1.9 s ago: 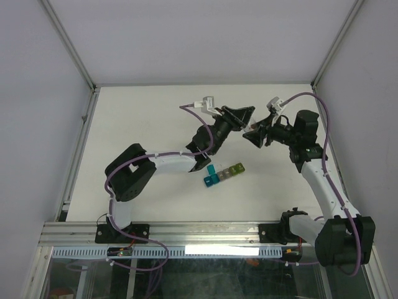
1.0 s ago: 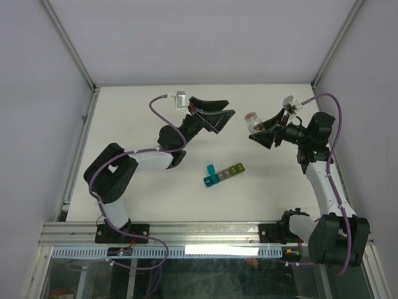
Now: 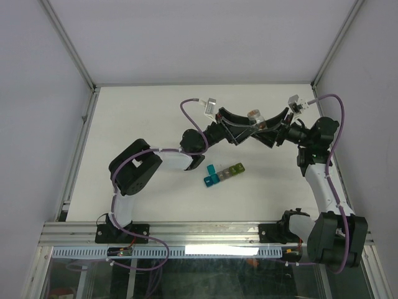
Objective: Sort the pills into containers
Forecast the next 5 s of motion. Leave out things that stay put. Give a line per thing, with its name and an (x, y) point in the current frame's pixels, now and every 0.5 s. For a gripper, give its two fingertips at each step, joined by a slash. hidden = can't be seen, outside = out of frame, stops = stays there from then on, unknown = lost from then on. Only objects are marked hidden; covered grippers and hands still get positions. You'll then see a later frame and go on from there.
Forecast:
clear pill bottle: (257, 120) (255, 123) (253, 123) (252, 124) (256, 117) (256, 117) (252, 118) (248, 119) (238, 118) (241, 134) (243, 140)
orange bottle cap: (254, 114) (252, 116) (249, 116) (249, 116) (254, 110) (253, 109) (250, 111) (246, 112) (237, 109) (246, 128) (250, 136)
robot's left gripper: (255, 120)/(258, 127) (258, 119)/(260, 123) (255, 118)/(258, 123) (255, 118)/(258, 124) (257, 120)/(259, 129) (257, 120)/(259, 128) (257, 119)/(259, 128) (256, 119)/(258, 124) (245, 115)/(246, 122) (246, 136)/(245, 146) (248, 141)/(247, 152)
robot's right gripper: (251, 132)/(255, 124) (249, 134)/(253, 127) (248, 138)/(253, 128) (248, 137)/(252, 130) (251, 132)/(254, 124) (249, 131)/(253, 124) (248, 131)/(252, 124) (245, 135)/(248, 128) (255, 138)/(262, 122) (253, 140)/(259, 125) (245, 143)/(250, 131)

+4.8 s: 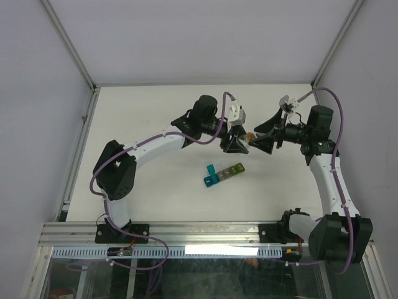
robot's left gripper: (249, 140)/(248, 151) (247, 142)/(247, 152) (247, 142)/(247, 152) (248, 133)/(248, 152) (248, 129)/(249, 147) (249, 135)/(248, 145) (243, 141)/(241, 150) (240, 140)/(239, 149) (239, 136)/(239, 145) stops
robot's right gripper: (249, 142)/(254, 129) (244, 142)/(248, 133) (244, 141)/(247, 135) (250, 135)/(253, 129) (251, 133)/(253, 128) (251, 132)/(254, 127) (244, 140)/(245, 131) (243, 153)/(246, 130) (244, 141)/(251, 130) (241, 137)/(246, 132) (241, 135)/(245, 131)

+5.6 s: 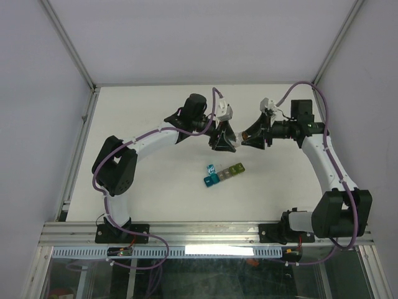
robot's right gripper: (242, 142)/(243, 134) (242, 147)/(240, 137) (244, 154)/(241, 133) (245, 153)/(249, 135) (239, 144)/(245, 136) (239, 140)/(243, 134) (240, 144)/(242, 137) (243, 148)/(240, 139) (247, 159)/(242, 134) (243, 151)/(250, 135) (238, 144)/(244, 135)

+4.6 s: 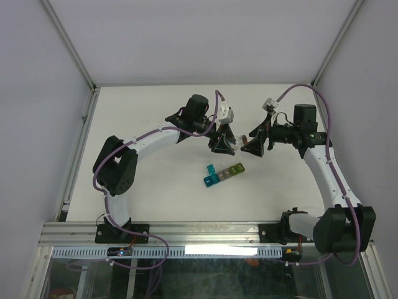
clear pill bottle: (237, 142) (237, 142) (237, 142) (235, 143) (231, 147) (227, 151) (222, 158) (218, 167) (213, 176) (208, 185) (204, 191)
robot's left gripper: (237, 144)/(235, 153) (237, 144)/(235, 153) (238, 144)/(236, 154) (236, 143)/(235, 153) (236, 144)/(235, 153) (233, 145)/(232, 154) (223, 169)/(226, 179) (211, 180)/(218, 189) (205, 178)/(211, 188) (201, 190)/(207, 200) (199, 192)/(204, 202)
robot's right gripper: (241, 148)/(248, 135) (240, 141)/(243, 136) (241, 145)/(242, 136) (243, 145)/(241, 136) (251, 143)/(249, 134) (254, 151)/(258, 145) (255, 159)/(260, 156) (251, 158)/(261, 151) (243, 154)/(249, 141) (243, 165)/(247, 148) (244, 183)/(237, 162)

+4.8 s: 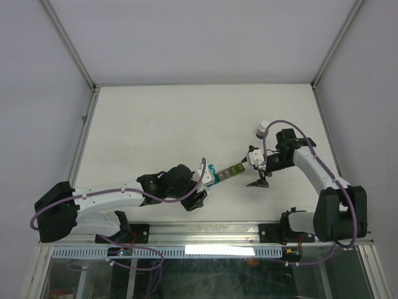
clear pill bottle: (203, 192) (206, 191) (205, 190) (207, 191) (212, 187) (213, 181) (213, 177) stops
multicolored pill organizer: (224, 174) (224, 174) (223, 174) (230, 174) (233, 175) stops
robot's left gripper: (198, 194)/(202, 205) (200, 191)/(205, 201) (202, 190)/(207, 200) (203, 190)/(208, 201) (211, 186)/(214, 197) (210, 181)/(213, 191) (210, 179)/(214, 188) (211, 179)/(214, 188) (211, 178)/(215, 187) stops
robot's right gripper: (246, 185)/(241, 163) (236, 181)/(228, 162) (231, 180)/(225, 167) (236, 178)/(232, 169) (245, 185)/(239, 165) (250, 174)/(251, 153) (251, 175)/(252, 156) (251, 177)/(252, 158) stops

